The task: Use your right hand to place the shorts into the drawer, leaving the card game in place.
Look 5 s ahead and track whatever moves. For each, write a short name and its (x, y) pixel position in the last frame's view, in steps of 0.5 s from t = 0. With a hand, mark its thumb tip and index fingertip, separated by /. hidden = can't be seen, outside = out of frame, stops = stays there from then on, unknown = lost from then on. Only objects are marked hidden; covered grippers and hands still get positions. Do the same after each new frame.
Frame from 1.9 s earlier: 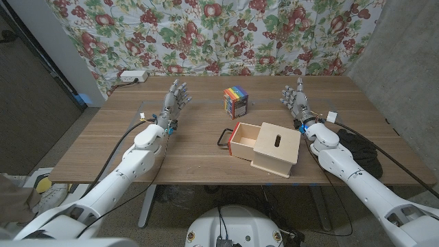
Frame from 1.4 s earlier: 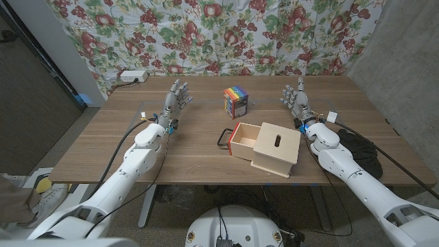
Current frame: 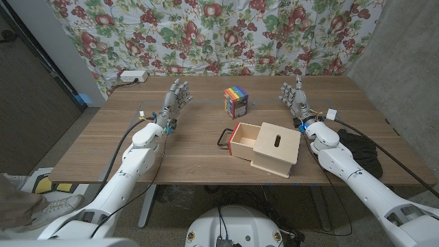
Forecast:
right robot hand: (298, 76)/(284, 83) (297, 76)/(283, 83) (296, 76)/(283, 83) (293, 76)/(283, 84) (291, 77)/(284, 84) (287, 78)/(285, 84) (284, 81)/(285, 85) (282, 82)/(286, 85) (281, 83)/(286, 85) stops

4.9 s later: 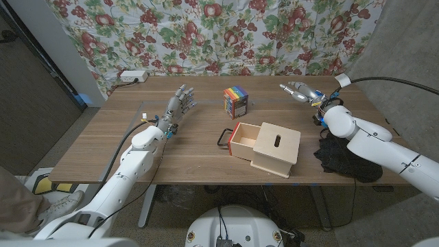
right robot hand: (280, 85)/(287, 84) (280, 87)/(289, 83) (280, 89)/(291, 83) (282, 93)/(293, 86) (284, 95)/(295, 88) (286, 99)/(297, 91) (288, 102)/(300, 94) (291, 105)/(303, 96) (294, 107)/(305, 98) (296, 109)/(308, 100) (299, 111)/(310, 101)

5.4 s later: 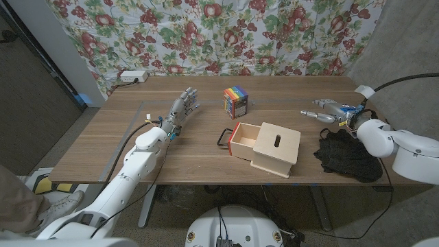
right robot hand: (300, 112)/(312, 102) (302, 113)/(314, 104) (304, 115)/(316, 105) (306, 116)/(319, 107) (310, 118)/(322, 108) (313, 119)/(326, 110) (316, 121)/(329, 112) (318, 122)/(332, 113) (320, 124)/(335, 115) (321, 127)/(337, 117) (321, 130)/(338, 119)

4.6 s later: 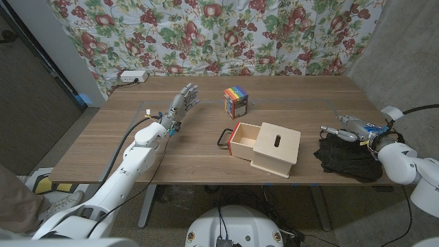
right robot hand: (321, 128)/(337, 117) (321, 130)/(338, 120) (321, 133)/(339, 122) (321, 136)/(340, 124) (322, 138)/(340, 126) (321, 140)/(340, 128) (320, 143)/(341, 130) (322, 147)/(342, 133) (322, 149)/(342, 134) (321, 151)/(339, 135) (321, 151)/(337, 135)

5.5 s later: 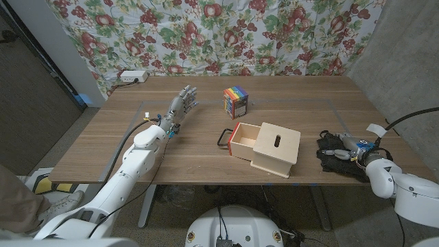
black shorts: (347, 157) (349, 155) (350, 155) (351, 155) (352, 154) (354, 152) (356, 146) (357, 138) (356, 131) (353, 123) (348, 119)
right robot hand: (322, 152)/(335, 135) (330, 151)/(335, 135) (337, 151)/(336, 137) (339, 152)/(338, 138) (340, 151)/(340, 137) (341, 147)/(342, 133) (342, 141)/(343, 128) (342, 134)/(343, 120) (340, 126)/(340, 112) (337, 119)/(335, 105) (332, 114)/(330, 100)

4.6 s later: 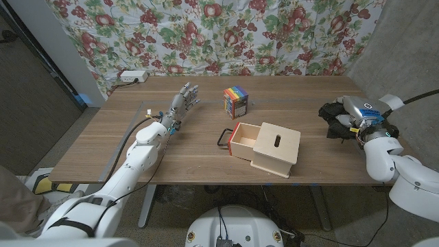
black shorts: (352, 122) (347, 118) (342, 113) (335, 107) (324, 102) (313, 99) (302, 98) (291, 99) (280, 100) (273, 102) (266, 103)
right robot hand: (336, 117)/(333, 104) (331, 113)/(329, 99) (326, 108)/(322, 93) (318, 103)/(313, 87) (309, 98)/(301, 83) (298, 96)/(289, 80) (287, 94)/(277, 78) (277, 95)/(266, 80) (268, 96)/(256, 81) (261, 98)/(248, 84) (254, 100)/(241, 86)

